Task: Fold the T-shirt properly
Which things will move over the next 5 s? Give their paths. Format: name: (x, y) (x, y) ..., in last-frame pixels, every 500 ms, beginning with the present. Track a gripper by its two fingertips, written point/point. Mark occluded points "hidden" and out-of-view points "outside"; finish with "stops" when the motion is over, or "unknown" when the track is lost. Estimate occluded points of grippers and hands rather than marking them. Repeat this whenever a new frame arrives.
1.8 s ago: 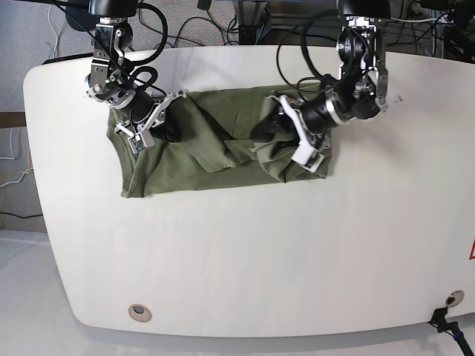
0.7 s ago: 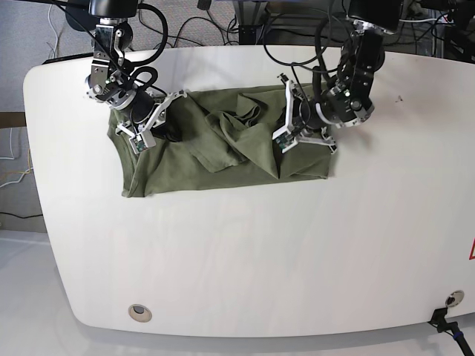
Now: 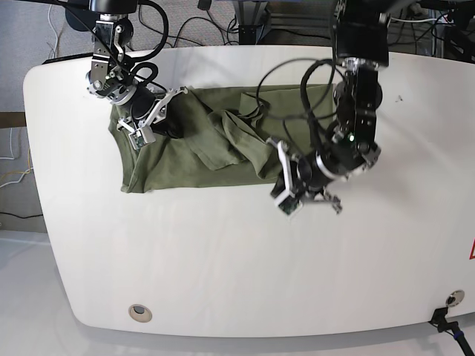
olive green T-shirt: (220, 137) (215, 140) (212, 142) (213, 143) (223, 137) (233, 136) (237, 135) (241, 135) (261, 138) (285, 140) (297, 141)
robot's left gripper: (275, 194)/(275, 194) (248, 151)/(248, 151) (211, 179)/(211, 179) (292, 169)/(292, 169) (316, 146)/(316, 146) (330, 139)/(330, 139) stops
robot's right gripper: (178, 134)/(177, 134) (181, 134)/(180, 134) (182, 132)/(181, 132) (182, 132)/(181, 132) (168, 133)/(166, 134) (130, 147)/(101, 144) (140, 136)/(117, 129) (177, 140)/(160, 137) (195, 150)/(192, 151) (277, 157)/(274, 158) (313, 146)/(299, 153)

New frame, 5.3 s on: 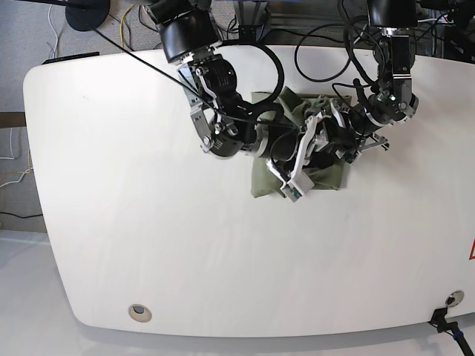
olive green T-shirt: (300, 142) (304, 141) (306, 141) (306, 141) (306, 142) (291, 165) (292, 164) (281, 169) stops
robot's left gripper: (330, 144)/(330, 144) (366, 181)/(366, 181) (396, 178)/(395, 178) (304, 151)/(304, 151) (312, 140)/(312, 140) (322, 180)/(322, 180) (310, 159)/(310, 159) (310, 167)/(310, 167) (327, 189)/(327, 189) (337, 123)/(337, 123) (352, 38)/(352, 38)
robot's right gripper: (350, 151)/(330, 164) (308, 164)/(287, 176) (272, 154)/(262, 161) (288, 179)/(287, 180) (274, 181)/(274, 182) (233, 162)/(232, 163) (260, 202)/(260, 203) (234, 176)/(233, 176) (210, 188)/(210, 189) (159, 125)/(159, 125) (163, 23)/(162, 24)

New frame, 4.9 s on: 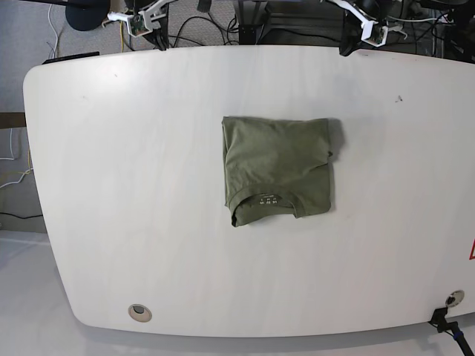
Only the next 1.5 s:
robot's left gripper: (346, 56)/(346, 56) outside outside (335, 14)/(335, 14)
robot's right gripper: (163, 50)/(162, 50) outside outside (188, 7)/(188, 7)

